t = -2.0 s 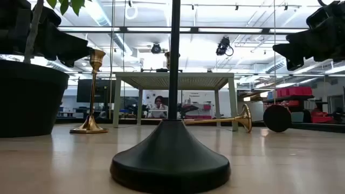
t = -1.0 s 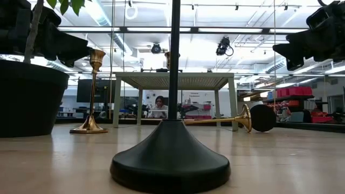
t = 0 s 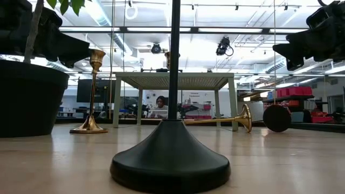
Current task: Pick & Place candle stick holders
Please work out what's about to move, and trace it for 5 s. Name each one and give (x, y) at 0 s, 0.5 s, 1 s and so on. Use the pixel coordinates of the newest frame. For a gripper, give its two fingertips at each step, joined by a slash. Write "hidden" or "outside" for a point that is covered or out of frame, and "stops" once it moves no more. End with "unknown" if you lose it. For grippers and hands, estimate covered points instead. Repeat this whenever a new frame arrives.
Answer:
black candlestick holder: (277, 118) (277, 118) (272, 118) (266, 118) (265, 118) (271, 118) (277, 118) (276, 118) (270, 118) (264, 118) (268, 118)
robot's left gripper: (95, 54)/(90, 49) (93, 77)/(86, 72) (90, 79)/(78, 73) (92, 70)/(80, 62) (94, 71)/(81, 63) (95, 75)/(83, 67) (98, 77)/(86, 69) (101, 76)/(88, 69) (101, 73)/(88, 65) (103, 72)/(90, 64) (105, 75)/(93, 68)

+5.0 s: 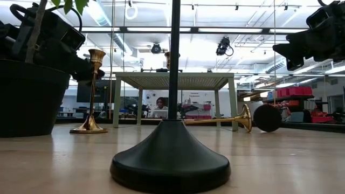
brass candlestick holder: (91, 95) (91, 95) (92, 94) (92, 94) (92, 94) (92, 94) (93, 92) (98, 77) (109, 44) (116, 29) (127, 37)
black candlestick holder: (268, 118) (275, 118) (278, 118) (272, 118) (266, 118) (265, 118) (268, 118) (276, 118) (277, 118) (272, 118) (266, 118)
robot's left gripper: (105, 75)/(93, 68) (103, 74)/(95, 70) (100, 73)/(98, 72) (100, 73)/(98, 72) (100, 73)/(98, 72) (100, 72)/(99, 72) (101, 70)/(99, 69) (106, 56)/(105, 55) (115, 28)/(114, 27) (121, 15)/(121, 15) (131, 25)/(131, 24)

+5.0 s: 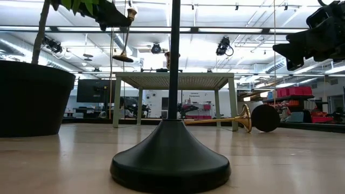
brass candlestick holder: (127, 37) (139, 42) (152, 47) (156, 54) (152, 61) (152, 63) (153, 64) (153, 64) stops
black candlestick holder: (266, 118) (269, 118) (273, 118) (276, 118) (274, 118) (270, 118) (268, 118) (270, 118) (275, 118) (273, 118) (270, 118)
robot's left gripper: (131, 25)/(131, 24) (143, 32)/(143, 31) (157, 33)/(157, 33) (158, 46)/(158, 45) (154, 53)/(154, 52) (154, 53)/(154, 52) (155, 54)/(156, 53) (156, 58)/(157, 57) (154, 64)/(155, 61) (153, 53)/(154, 50) (151, 45)/(151, 41)
robot's right gripper: (284, 40)/(273, 49) (284, 40)/(273, 49) (284, 40)/(273, 49) (284, 40)/(273, 49) (284, 40)/(273, 49) (284, 40)/(273, 49) (284, 40)/(273, 49) (284, 40)/(273, 49) (284, 40)/(273, 49) (284, 27)/(273, 36) (285, 15)/(274, 26)

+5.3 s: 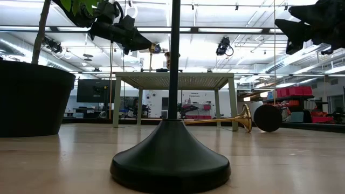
plant in black pot: (37, 84) (37, 84) (37, 84) (37, 84) (37, 84) (32, 84) (27, 84) (25, 84) stops
black candlestick holder: (268, 118) (267, 118) (271, 118) (275, 118) (273, 118) (269, 118) (268, 118) (270, 118) (273, 118) (274, 118) (271, 118)
robot's left gripper: (150, 47)/(151, 43) (148, 49)/(150, 46) (148, 49)/(149, 45) (140, 46)/(142, 42) (127, 47)/(127, 42) (94, 20)/(92, 14) outside (53, 13)/(52, 10) outside outside outside

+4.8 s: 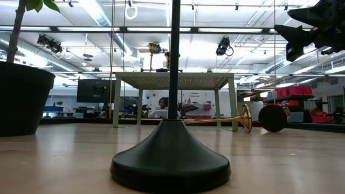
robot's right gripper: (285, 15)/(274, 28) (285, 15)/(274, 29) (285, 14)/(274, 29) (275, 23)/(268, 37) (274, 24)/(268, 37) (274, 24)/(268, 37) (274, 23)/(268, 37) (271, 26)/(267, 39) (269, 31)/(266, 44) (266, 35)/(265, 47) (265, 37)/(264, 49)

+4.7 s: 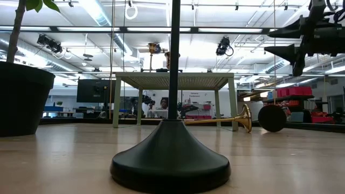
robot's right gripper: (265, 36)/(264, 49) (265, 37)/(264, 49) (265, 41)/(265, 54) (262, 47)/(264, 59) (260, 46)/(261, 58) (261, 41)/(261, 54) (261, 38)/(260, 51) (262, 35)/(260, 49) stops

